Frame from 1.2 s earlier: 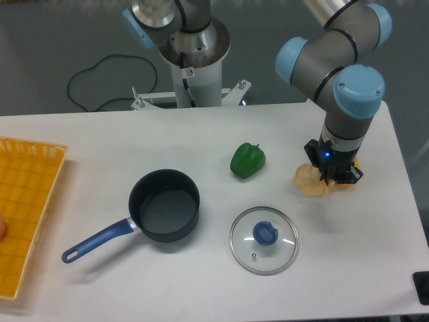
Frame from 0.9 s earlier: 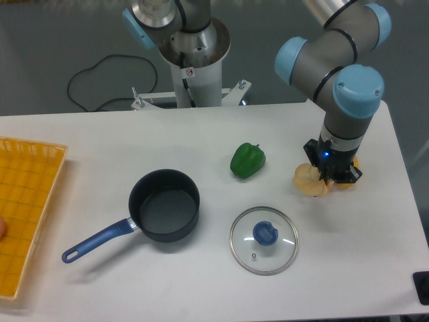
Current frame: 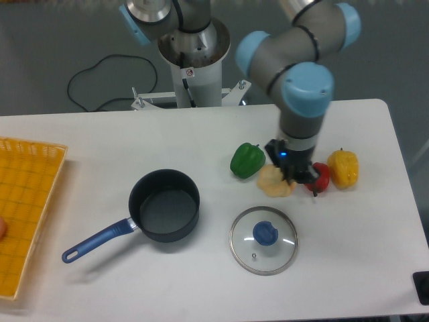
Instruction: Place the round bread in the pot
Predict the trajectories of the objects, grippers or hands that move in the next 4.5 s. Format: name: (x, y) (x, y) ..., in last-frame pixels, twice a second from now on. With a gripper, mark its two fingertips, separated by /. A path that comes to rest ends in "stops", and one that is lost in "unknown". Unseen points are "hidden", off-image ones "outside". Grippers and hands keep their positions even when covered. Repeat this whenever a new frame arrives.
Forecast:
round bread: (276, 180) (215, 193) (179, 203) (167, 202) (173, 205) (182, 209) (181, 211) (173, 213) (162, 207) (161, 206)
gripper: (292, 180)/(292, 180) (229, 190)/(229, 190) (189, 200)/(189, 200) (176, 200)/(176, 200) (185, 206)/(169, 196) (190, 208)/(166, 192) (192, 208)/(167, 192) (192, 208)/(166, 191) (190, 207)/(163, 189) (222, 210)/(191, 195)

